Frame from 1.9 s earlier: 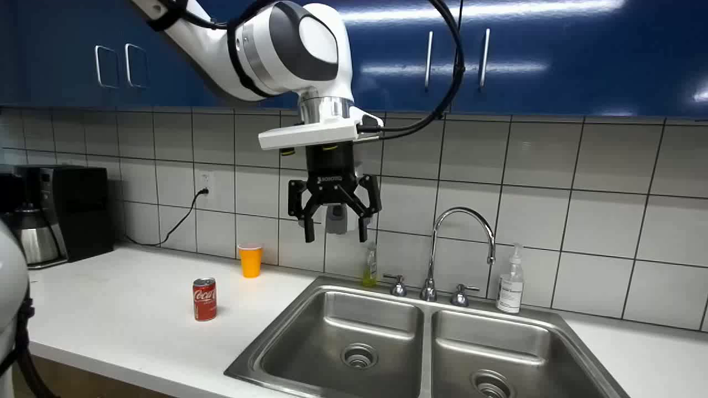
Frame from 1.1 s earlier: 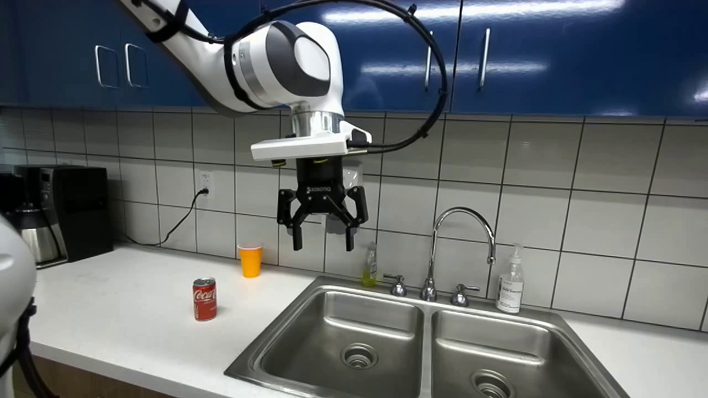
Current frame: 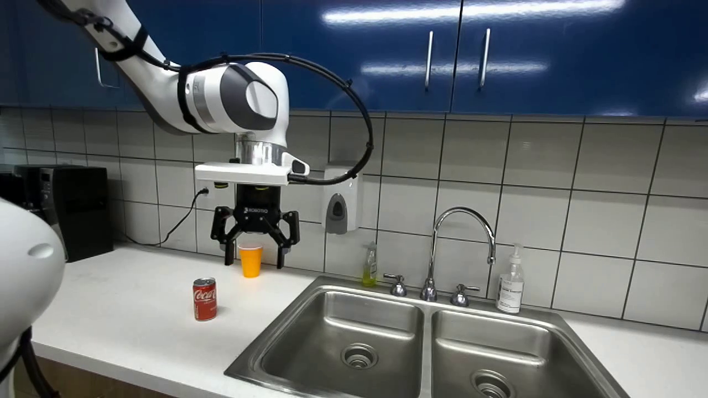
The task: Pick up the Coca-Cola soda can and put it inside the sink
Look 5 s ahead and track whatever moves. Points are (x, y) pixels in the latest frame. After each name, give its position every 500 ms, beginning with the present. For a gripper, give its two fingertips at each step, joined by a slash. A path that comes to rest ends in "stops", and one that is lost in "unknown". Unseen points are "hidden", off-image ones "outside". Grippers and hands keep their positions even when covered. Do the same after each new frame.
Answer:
gripper: (280, 268)/(232, 266) (249, 269)/(202, 267) (231, 271)/(185, 270) (222, 276)/(178, 279) (217, 275)/(175, 278) (209, 277)/(168, 280) (200, 278)/(160, 281) (206, 280)/(167, 284) (216, 277)/(180, 282) (220, 280)/(185, 285) (219, 282)/(185, 288)

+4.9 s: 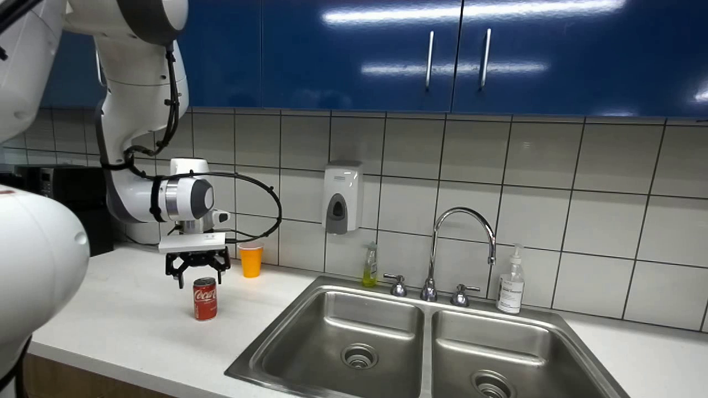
red Coca-Cola can: (205, 300) (208, 299) (215, 298) (228, 298) (248, 292) (271, 288) (295, 293) (318, 302) (341, 311) (354, 326) (354, 343)
gripper: (218, 282)/(183, 287) (229, 284)/(195, 290) (230, 288)/(202, 293) (236, 290)/(215, 294) (261, 285)/(239, 289) (284, 278)/(262, 281) (307, 285)/(285, 287) (335, 295)/(314, 295) (357, 304)/(337, 303) (368, 321)/(348, 319) (367, 339)/(347, 336)

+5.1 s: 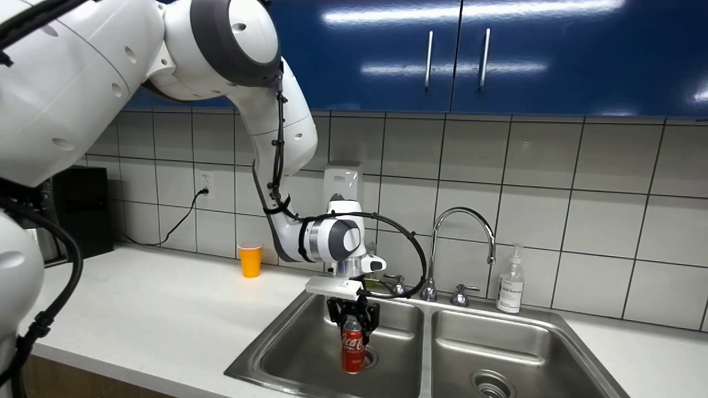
red Coca-Cola can: (353, 348) (349, 359) (347, 366) (346, 372) stops
gripper: (366, 344)/(346, 340) (362, 355)/(342, 349) (359, 362)/(340, 356) (359, 372)/(339, 366) (359, 375)/(339, 369) (362, 375)/(337, 367) (368, 372)/(339, 363) (373, 358)/(343, 350) (375, 345)/(345, 338) (375, 335)/(341, 331) (370, 331)/(334, 328)

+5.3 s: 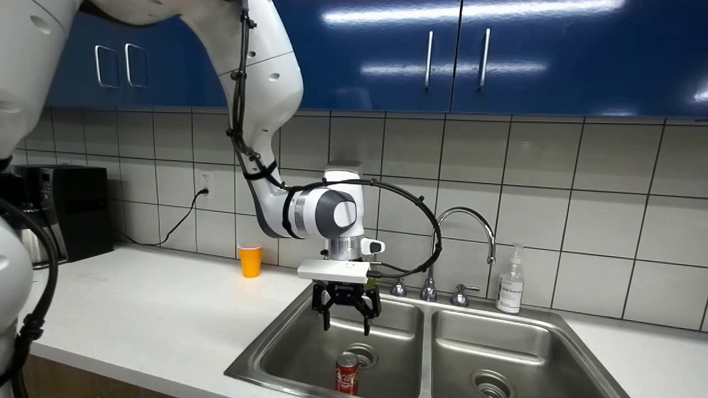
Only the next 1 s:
gripper: (366, 334)/(329, 330) (359, 334)/(318, 331) (356, 331)/(314, 329)

